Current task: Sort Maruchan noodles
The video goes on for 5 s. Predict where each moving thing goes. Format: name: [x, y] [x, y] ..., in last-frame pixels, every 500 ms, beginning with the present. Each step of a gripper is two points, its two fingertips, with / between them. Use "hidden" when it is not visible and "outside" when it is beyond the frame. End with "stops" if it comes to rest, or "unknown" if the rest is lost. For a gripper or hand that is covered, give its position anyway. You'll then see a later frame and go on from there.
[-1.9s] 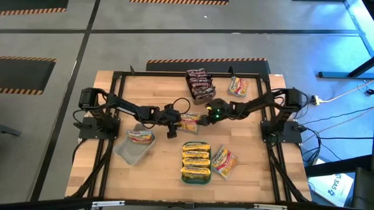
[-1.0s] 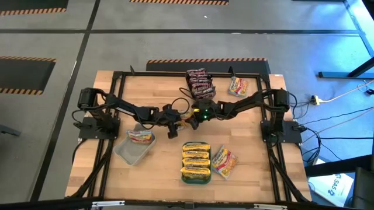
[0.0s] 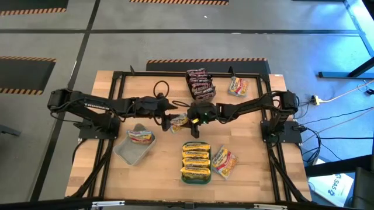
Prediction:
yellow Maruchan noodle packet: [179, 122] [174, 124] [171, 124] [160, 130] [150, 135] [141, 139] [143, 136] [149, 131] [154, 125] [155, 124] [153, 127]
yellow Maruchan noodle packet: [140, 137] [140, 137] [140, 137] [140, 137] [141, 137] [142, 136] [147, 131] [153, 126] [158, 121] stops
light grey plastic bin: [135, 145] [135, 145] [135, 145] [135, 145] [135, 145] [136, 145] [141, 140] [147, 135] [153, 129] stops
robot's left gripper: [178, 108]/[180, 114] [174, 116]/[176, 125] [175, 120]/[175, 126] [168, 120]/[168, 124] [139, 136]/[138, 140] [137, 139]/[136, 143] [148, 137]/[147, 141] [155, 127]/[154, 132] [158, 121]/[157, 126] [159, 117]/[159, 122] [168, 117]/[169, 122]
robot's right gripper: [180, 125]/[181, 122] [177, 126]/[176, 123] [175, 126]/[175, 121] [186, 128]/[186, 122] [188, 128]/[188, 123] [184, 127]/[185, 121] [184, 129]/[185, 124] [184, 132]/[184, 127] [179, 127]/[179, 122] [181, 127]/[182, 121] [210, 120]/[211, 114]

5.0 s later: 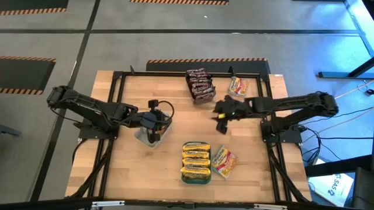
yellow Maruchan noodle packet: [238, 87] [238, 87] [231, 94] [224, 102] [218, 109] [216, 112] [213, 116] [211, 118] stops
robot's left gripper: [168, 117]/[169, 122] [173, 116]/[173, 121] [175, 109]/[176, 114] [182, 109]/[183, 114] [189, 112]/[190, 117] [193, 117]/[193, 122] [193, 117]/[193, 121] [196, 118]/[196, 123] [202, 117]/[202, 121] [201, 118]/[202, 122] [200, 119]/[201, 123]
robot's right gripper: [210, 120]/[211, 114] [232, 91]/[237, 89] [238, 92]/[243, 90] [222, 110]/[226, 108] [222, 98]/[226, 94] [228, 103]/[231, 100] [218, 126]/[219, 123] [218, 111]/[220, 109] [220, 112]/[223, 110] [215, 115]/[219, 113] [210, 120]/[214, 117]

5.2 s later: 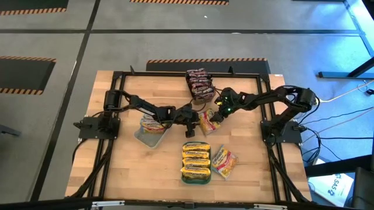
yellow Maruchan noodle packet: [209, 121] [208, 121] [207, 115] [199, 112] [190, 116] [183, 119] [181, 120] [180, 120] [176, 120] [168, 121] [159, 122]
robot's left gripper: [200, 120]/[200, 124] [200, 119]/[201, 123] [196, 116]/[196, 121] [183, 112]/[184, 116] [177, 108]/[178, 114] [181, 109]/[183, 118] [183, 111]/[184, 121] [184, 115]/[184, 119] [175, 115]/[175, 119] [161, 119]/[160, 124] [152, 120]/[152, 125]
robot's right gripper: [209, 122]/[213, 118] [206, 125]/[208, 121] [207, 119]/[208, 117] [200, 114]/[200, 110] [190, 117]/[190, 113] [184, 122]/[184, 118] [183, 121]/[183, 117] [182, 122]/[182, 118] [193, 122]/[193, 111] [170, 127]/[170, 116] [157, 132]/[158, 123]

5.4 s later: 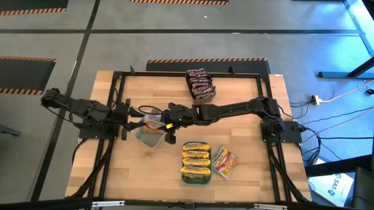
yellow Maruchan noodle packet: [151, 122] [151, 125] [153, 127] [152, 128] [151, 130] stops
yellow Maruchan noodle packet: [224, 162] [224, 162] [224, 162] [224, 162] [224, 162] [224, 162] [224, 162] [224, 162] [223, 162] [218, 141] [216, 129]
robot's left gripper: [147, 117]/[147, 124] [132, 104]/[132, 111] [132, 103]/[132, 110] [132, 103]/[132, 110] [139, 106]/[138, 114] [155, 120]/[154, 128] [170, 130]/[169, 138] [171, 135]/[172, 142] [178, 131]/[179, 138] [179, 129]/[180, 137] [188, 119]/[189, 126]
robot's right gripper: [157, 129]/[158, 126] [154, 133]/[155, 130] [160, 132]/[161, 128] [158, 134]/[160, 125] [178, 139]/[179, 130] [206, 154]/[207, 148] [226, 164]/[228, 160] [225, 162]/[226, 158] [225, 168]/[226, 164] [220, 145]/[223, 141] [214, 122]/[216, 117]

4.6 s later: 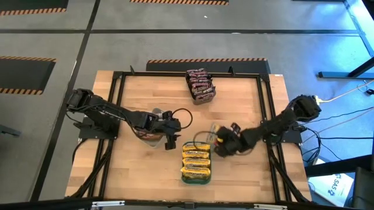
yellow Maruchan noodle packet: [217, 136] [216, 128] [216, 128] [215, 127] [212, 125] [211, 125] [210, 124] [209, 124] [207, 118] [201, 117] [194, 120]
robot's left gripper: [180, 128]/[180, 135] [191, 119]/[192, 125] [209, 123]/[210, 129] [211, 120]/[212, 126] [209, 119]/[210, 125] [205, 123]/[206, 129] [205, 122]/[206, 128] [205, 121]/[206, 128] [199, 119]/[200, 126] [184, 118]/[185, 125] [179, 112]/[181, 119]
robot's right gripper: [218, 140]/[221, 137] [217, 117]/[219, 113] [223, 119]/[225, 116] [223, 128]/[225, 125] [222, 127]/[223, 123] [222, 122]/[227, 117] [213, 124]/[217, 121] [213, 122]/[215, 120] [213, 118]/[214, 116] [208, 114]/[208, 111] [203, 119]/[204, 115]

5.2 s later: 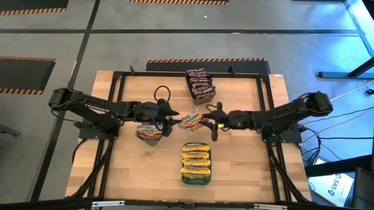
yellow Maruchan noodle packet: [154, 123] [154, 123] [154, 123] [154, 123] [155, 123] [154, 121] [149, 120] stops
yellow Maruchan noodle packet: [192, 121] [185, 121] [182, 121] [162, 127] [153, 132] [149, 133] [147, 132] stops
yellow Maruchan noodle packet: [157, 117] [157, 117] [157, 117] [157, 117] [157, 117] [156, 116] [149, 114] stops
light grey plastic bin: [154, 128] [154, 128] [154, 128] [154, 128] [154, 128] [152, 127] [148, 126] stops
robot's left gripper: [179, 114]/[182, 120] [181, 115]/[184, 124] [182, 120]/[183, 124] [162, 127]/[161, 130] [150, 131]/[149, 134] [151, 136]/[150, 139] [147, 136]/[148, 139] [146, 133]/[146, 140] [153, 131]/[151, 139] [154, 122]/[153, 129] [155, 119]/[155, 123]
robot's right gripper: [200, 121]/[201, 117] [189, 124]/[190, 119] [186, 123]/[187, 117] [194, 140]/[193, 130] [194, 141]/[195, 130] [194, 140]/[195, 130] [195, 140]/[196, 130] [195, 140]/[196, 130] [196, 143]/[196, 132] [213, 120]/[213, 117] [227, 112]/[227, 111]

